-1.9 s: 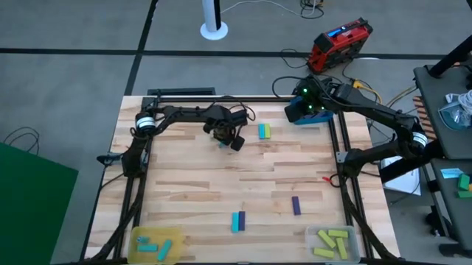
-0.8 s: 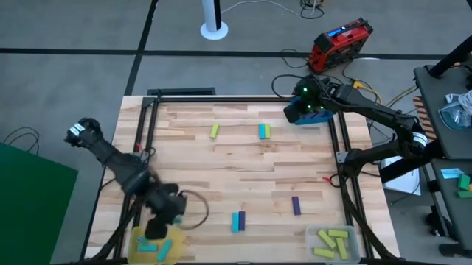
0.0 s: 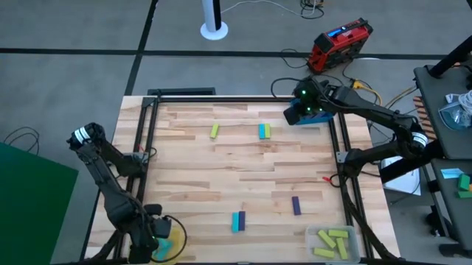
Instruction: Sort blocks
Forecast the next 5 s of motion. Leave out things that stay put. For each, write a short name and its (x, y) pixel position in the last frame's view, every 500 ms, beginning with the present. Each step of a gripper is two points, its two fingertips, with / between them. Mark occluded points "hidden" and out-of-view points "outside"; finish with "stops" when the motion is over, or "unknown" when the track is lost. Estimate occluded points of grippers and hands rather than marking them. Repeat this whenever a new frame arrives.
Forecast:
yellow-green block: (215, 131) (215, 131) (215, 131) (215, 131) (215, 131) (215, 131) (215, 131) hidden hidden hidden (253, 122)
left gripper: (162, 236)/(154, 241) (185, 202)/(176, 209) (206, 168)/(195, 175) (215, 139)/(204, 145) (216, 132)/(204, 135) (218, 127)/(205, 127) (220, 131)/(207, 129) (219, 132)/(210, 130) (220, 127)/(214, 127) (234, 122)/(232, 126) (248, 120)/(250, 126)
right gripper: (299, 105)/(305, 116) (299, 106)/(305, 116) (298, 107)/(304, 117) (292, 109)/(297, 120) (291, 110)/(294, 122) (290, 111)/(292, 123) (290, 111)/(293, 122) (291, 110)/(293, 122) (288, 111)/(291, 123) (277, 110)/(277, 122) (266, 111)/(264, 121)

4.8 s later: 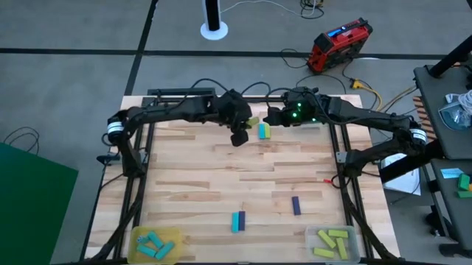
yellow-green block: (251, 122) (255, 122) (258, 122) (261, 122) (291, 150) (314, 191) (322, 224) (321, 242) stops
left gripper: (247, 120)/(249, 126) (250, 119)/(252, 127) (252, 119)/(255, 127) (254, 118)/(258, 128) (252, 110)/(255, 122) (246, 102)/(249, 115) (244, 99)/(246, 113) (244, 99)/(246, 113) (240, 108)/(240, 121) (237, 117)/(234, 129) (224, 130)/(219, 141)
right gripper: (266, 110)/(264, 121) (265, 112)/(265, 122) (264, 115)/(265, 123) (263, 118)/(265, 124) (291, 145)/(296, 150) (312, 185)/(318, 189) (321, 220)/(328, 221) (319, 241)/(326, 237) (304, 194)/(311, 196) (289, 146)/(296, 154) (277, 133)/(285, 141)

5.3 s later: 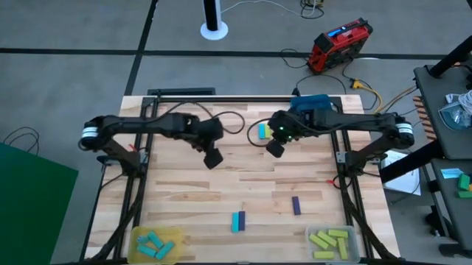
left gripper: (215, 138)/(209, 149) (203, 161)/(192, 169) (213, 199)/(200, 204) (229, 215)/(216, 219) (236, 217)/(224, 221) (241, 218)/(230, 221) (242, 217)/(233, 220) (243, 213)/(236, 216) stops
right gripper: (271, 130)/(279, 138) (274, 128)/(283, 136) (283, 129)/(293, 137) (285, 131)/(294, 138) stops

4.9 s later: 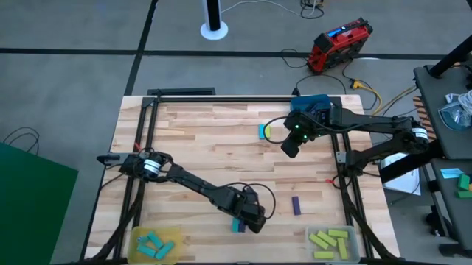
purple block: (242, 223) (242, 224) (243, 225) hidden hidden hidden hidden (224, 218) hidden hidden hidden
teal block: (235, 222) (235, 223) (235, 224) (234, 225) (232, 225) (229, 226) (225, 227) (222, 228) hidden hidden hidden
left gripper: (245, 213)/(239, 215) (245, 215)/(239, 216) (245, 218)/(240, 220) (244, 221)/(239, 223) (243, 220)/(238, 222) (243, 214)/(238, 217) (244, 207)/(239, 210) (245, 200)/(240, 204) (239, 207)/(232, 213) (230, 216)/(223, 226) (229, 215)/(222, 225)

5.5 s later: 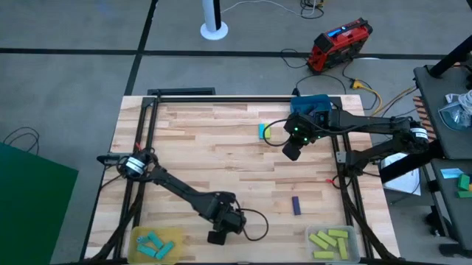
left gripper: (228, 213)/(221, 223) (227, 214)/(222, 222) (227, 214)/(223, 220) (237, 202)/(233, 209) (247, 170)/(246, 177) (257, 155)/(259, 160) (263, 148)/(267, 154) (264, 147)/(268, 154) (264, 146)/(269, 154) (263, 145)/(268, 155) (260, 146)/(265, 157)
right gripper: (286, 136)/(296, 144) (286, 136)/(296, 144) (286, 136)/(296, 144) (286, 137)/(295, 144) (284, 139)/(292, 147) (277, 140)/(285, 149) (273, 140)/(279, 150) (272, 142)/(277, 150) (271, 143)/(275, 150) (278, 133)/(283, 138) (291, 115)/(296, 119)

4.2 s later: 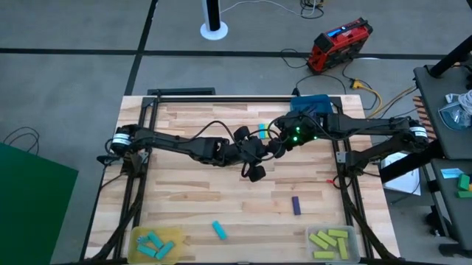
purple block: (271, 147) hidden hidden (303, 110) (303, 112) (303, 113) hidden hidden hidden hidden hidden
left gripper: (264, 145)/(269, 155) (262, 146)/(267, 156) (259, 146)/(265, 157) (257, 148)/(262, 159) (253, 153)/(254, 166) (245, 172)/(239, 182) (230, 200)/(219, 209) (223, 217)/(210, 225) (224, 223)/(211, 231) (224, 226)/(212, 234) (224, 227)/(214, 234)
right gripper: (271, 144)/(274, 149) (283, 125)/(288, 130) (296, 107)/(302, 111) (300, 107)/(306, 107) (297, 107)/(308, 108) (297, 104)/(308, 109) (299, 104)/(309, 111) (300, 105)/(310, 113) stops

